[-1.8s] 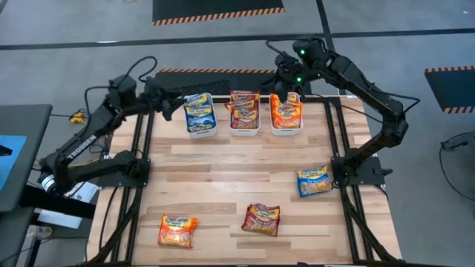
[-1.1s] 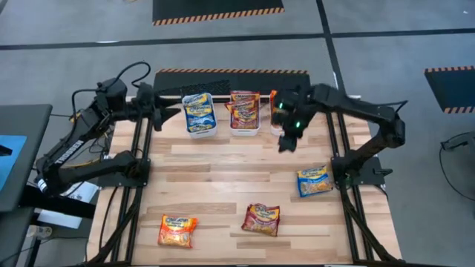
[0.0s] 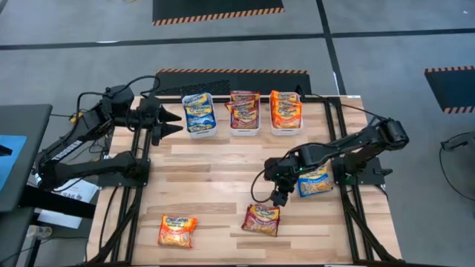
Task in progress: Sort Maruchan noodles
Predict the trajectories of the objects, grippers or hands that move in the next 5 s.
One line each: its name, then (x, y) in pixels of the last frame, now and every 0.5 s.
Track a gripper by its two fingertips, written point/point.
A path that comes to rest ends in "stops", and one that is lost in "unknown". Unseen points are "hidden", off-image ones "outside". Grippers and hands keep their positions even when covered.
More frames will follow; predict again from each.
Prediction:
maroon noodle packet: (261, 220) (261, 220) (261, 221) (259, 221) (250, 217) (238, 189) (241, 159) (243, 128) (244, 111) (244, 113) (244, 115)
robot's left gripper: (181, 119)/(183, 126) (181, 119)/(183, 126) (180, 118)/(182, 125) (180, 118)/(182, 126) (180, 118)/(182, 126) (180, 118)/(182, 126) (179, 116)/(182, 124) (175, 109)/(180, 116) (170, 102)/(177, 108) stops
robot's right gripper: (273, 206)/(277, 200) (272, 207)/(276, 201) (270, 219)/(274, 213) (269, 217)/(269, 217) (256, 215)/(256, 215) (244, 188)/(244, 188) (248, 133)/(248, 133) (251, 97)/(251, 97) (252, 110)/(252, 110) (252, 116)/(252, 116) (245, 121)/(245, 121)

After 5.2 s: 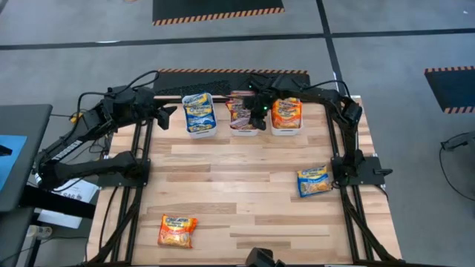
robot's left gripper: (169, 101)/(176, 106) (169, 101)/(176, 107) (170, 102)/(177, 107) (169, 100)/(176, 105) (173, 103)/(179, 108) (173, 142)/(175, 147) (164, 168)/(165, 175) (177, 190)/(176, 198) (186, 204)/(184, 214) (189, 217)/(187, 226) (188, 217)/(186, 226)
robot's right gripper: (248, 123)/(248, 123) (250, 124)/(250, 122) (255, 126)/(257, 119) (241, 114)/(242, 105) (228, 113)/(229, 105) (221, 144)/(222, 137) (207, 174)/(206, 166) (204, 187)/(204, 178) (204, 184)/(204, 175) (204, 185)/(204, 176) (205, 190)/(205, 181)

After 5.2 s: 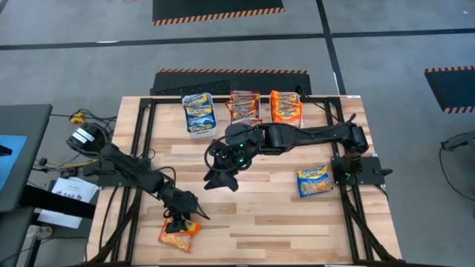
orange noodle packet: (179, 234) (180, 235) (182, 230) (183, 216) (183, 208) stops
robot's left gripper: (190, 221)/(188, 230) (189, 226)/(189, 227) (190, 222)/(190, 222) (189, 203)/(189, 203) (190, 204)/(190, 204) (189, 205)/(189, 205) (190, 204)/(190, 204) (191, 203)/(191, 203) (190, 203)/(190, 203) (191, 201)/(191, 201) (181, 210)/(181, 210)
robot's right gripper: (205, 189)/(205, 181) (206, 190)/(205, 181) (207, 182)/(206, 174) (210, 167)/(209, 160) (211, 193)/(210, 184) (204, 202)/(206, 191) (195, 209)/(198, 199) (191, 201)/(195, 191) (188, 207)/(193, 199) (189, 210)/(194, 203) (189, 214)/(193, 209)

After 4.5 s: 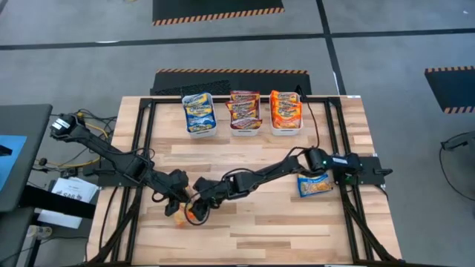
orange noodle packet: (185, 212) (183, 209) (183, 207) (187, 205) (193, 203) (196, 202) (197, 201) (198, 198) (199, 198) (209, 191) (230, 160)
robot's left gripper: (191, 201)/(191, 201) (181, 210)/(181, 210) (162, 216)/(162, 216) (172, 212)/(172, 212) (180, 210)/(180, 210) (183, 212)/(183, 212) (186, 209)/(186, 209) (188, 206)/(188, 206) (188, 206)/(188, 206) (184, 201)/(184, 201) (187, 189)/(187, 189)
robot's right gripper: (189, 210)/(194, 203) (189, 214)/(193, 209) (187, 206)/(191, 202) (195, 198)/(200, 195) (198, 197)/(203, 194) (203, 196)/(210, 192) (200, 201)/(207, 197) (200, 198)/(205, 196) (202, 195)/(202, 195) (211, 191)/(211, 191) (231, 159)/(231, 159)

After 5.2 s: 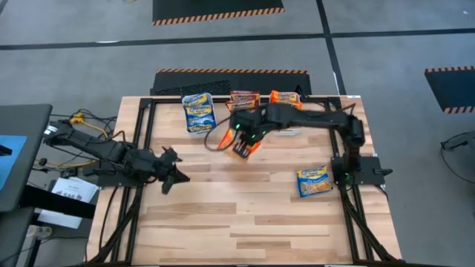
orange noodle packet: (239, 143) (259, 129) (279, 115) (286, 114) (287, 117) (289, 119) (289, 121) (290, 125) (288, 128) (287, 136) (287, 137)
white bin with orange noodle packets: (286, 115) (286, 115) (286, 115) (286, 115) (286, 115) (288, 116) (289, 117) (290, 119) (288, 123) (286, 131) (286, 132)
robot's left gripper: (190, 180)/(190, 180) (191, 159)/(191, 159) (188, 142)/(188, 142) stops
robot's right gripper: (242, 142)/(242, 142) (277, 96)/(277, 96) (295, 97)/(295, 97) (289, 108)/(289, 108) (293, 112)/(293, 111) (295, 113)/(295, 113) (292, 119)/(292, 119) (291, 122)/(291, 122) (288, 124)/(288, 124) (289, 134)/(290, 130) (287, 130)/(289, 123)

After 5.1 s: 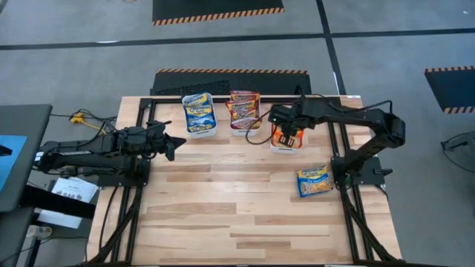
orange noodle packet: (287, 137) (287, 137) (287, 141) (287, 145) (287, 148) (286, 148) (286, 148) (286, 141) (287, 131) (287, 122) (286, 122)
white bin with orange noodle packets: (286, 132) (287, 131) (287, 135) (287, 139) (286, 141) (286, 141) (286, 140) (286, 133) (286, 124) (286, 116) (286, 115)
robot's left gripper: (186, 140)/(186, 140) (185, 137)/(185, 137) (185, 137)/(185, 137) (185, 137)/(185, 137) (183, 131)/(183, 131) (182, 129)/(182, 129) stops
robot's right gripper: (287, 128)/(290, 121) (289, 123)/(293, 118) (290, 133)/(292, 129) (291, 142)/(293, 137) (292, 147)/(294, 143) (290, 152)/(292, 148) (286, 170)/(288, 167) (286, 163)/(288, 160) (289, 145)/(291, 142) (288, 133)/(290, 130) (295, 145)/(297, 143)

